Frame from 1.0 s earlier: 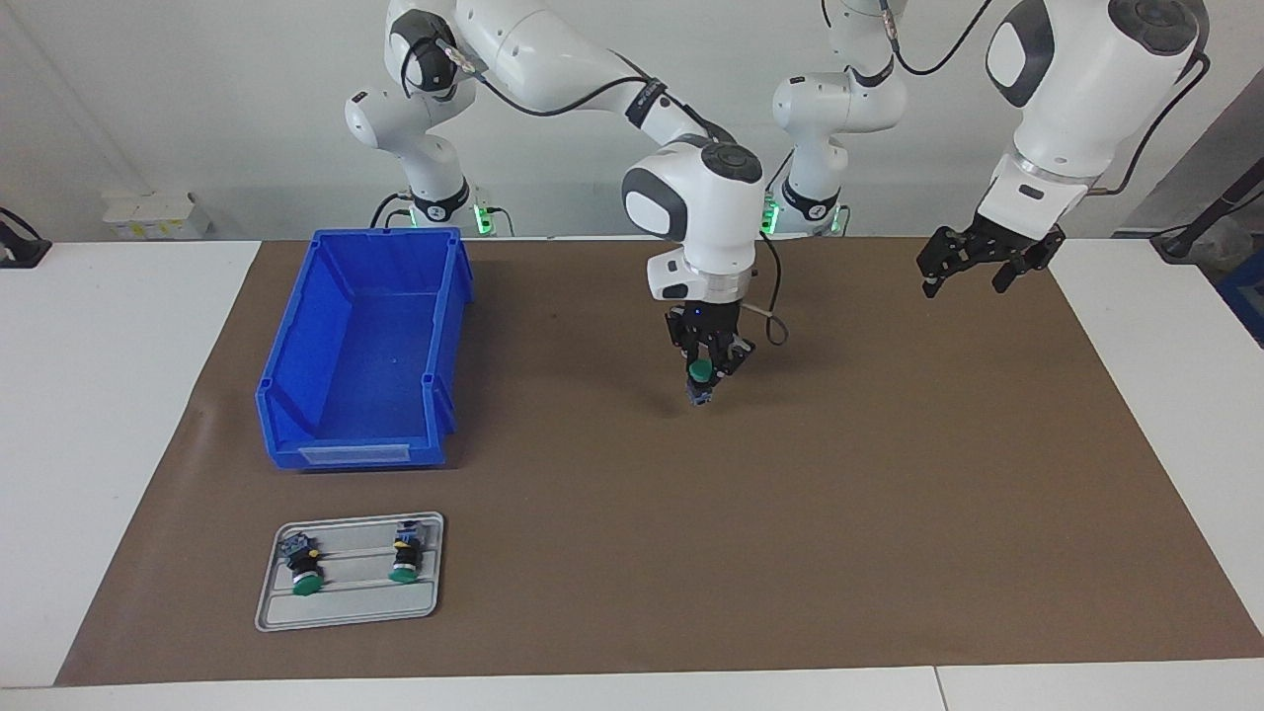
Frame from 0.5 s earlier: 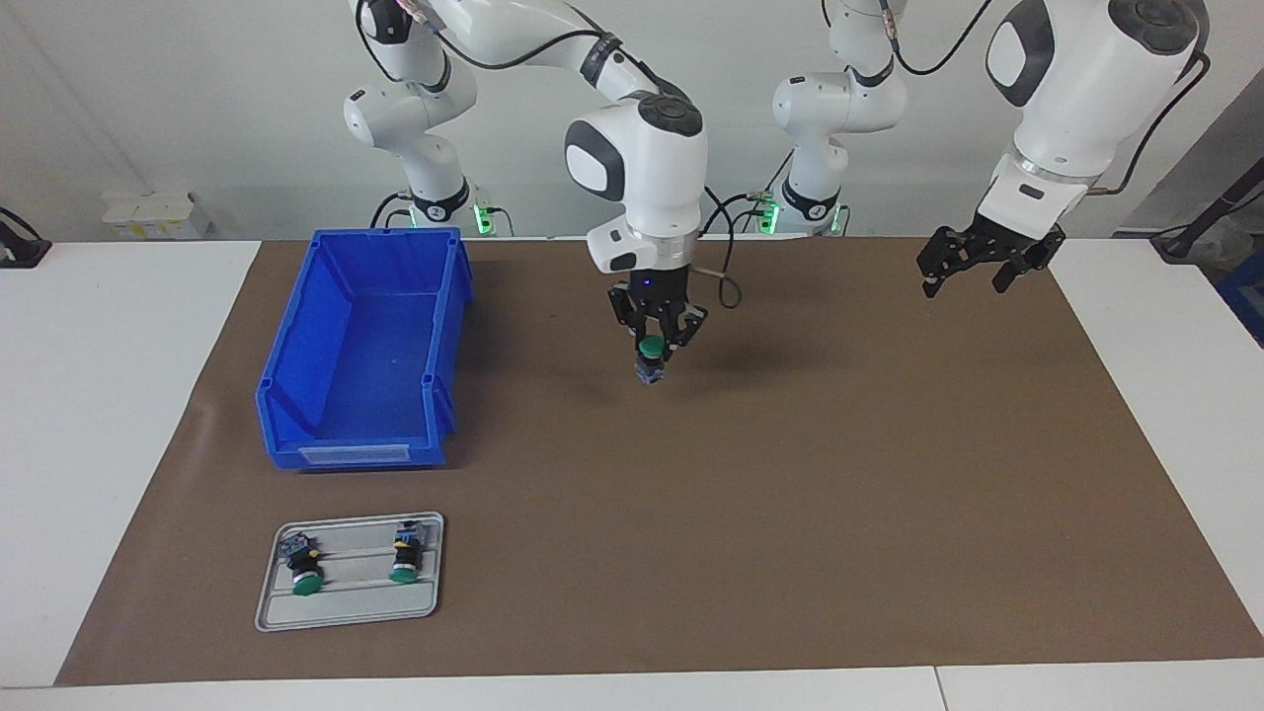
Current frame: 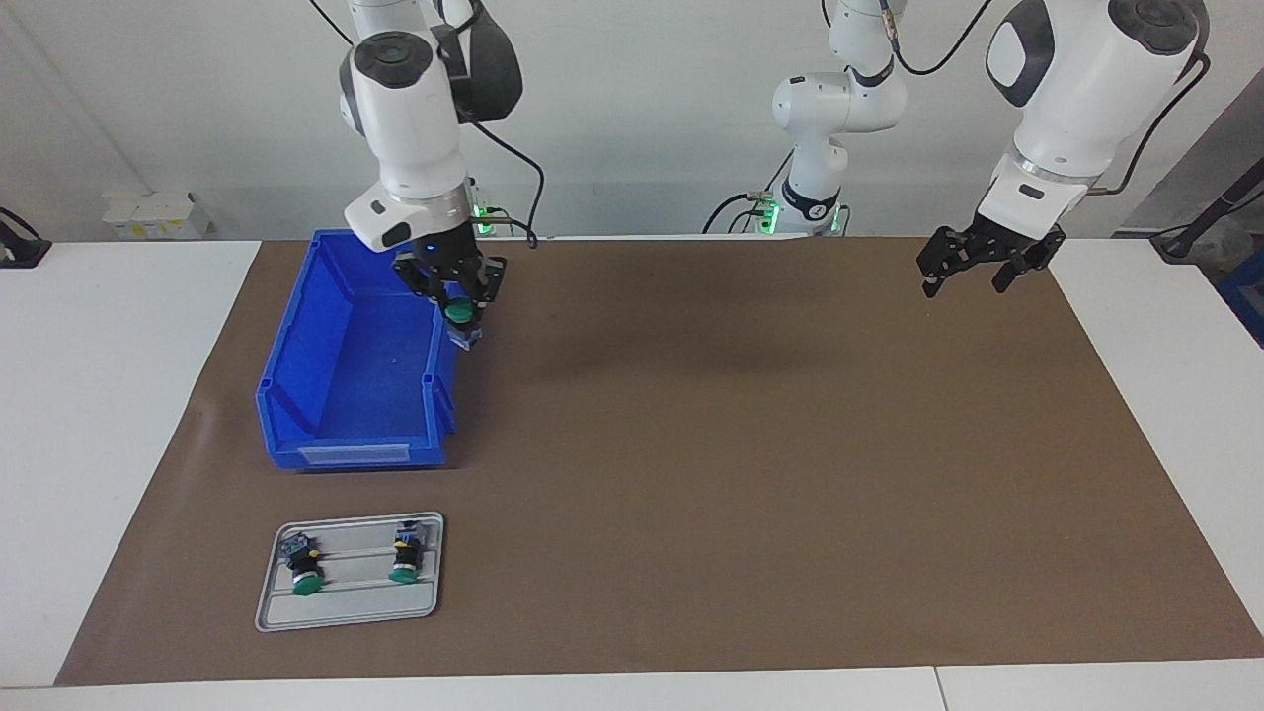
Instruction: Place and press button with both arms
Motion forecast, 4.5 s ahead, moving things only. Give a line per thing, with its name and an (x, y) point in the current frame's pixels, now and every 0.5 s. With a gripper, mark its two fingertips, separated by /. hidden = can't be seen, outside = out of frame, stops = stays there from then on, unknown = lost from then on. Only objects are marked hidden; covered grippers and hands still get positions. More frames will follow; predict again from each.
green push button: (462, 324) (386, 347) (358, 369) (365, 399) (369, 418) stops
robot's right gripper: (446, 313)/(473, 315) (350, 331)/(379, 327) (347, 373)/(374, 364) (351, 415)/(375, 403) (342, 420)/(388, 402) (322, 398)/(380, 390) (291, 342)/(354, 344) (291, 284)/(361, 289) (291, 272)/(360, 279) (295, 272)/(365, 277)

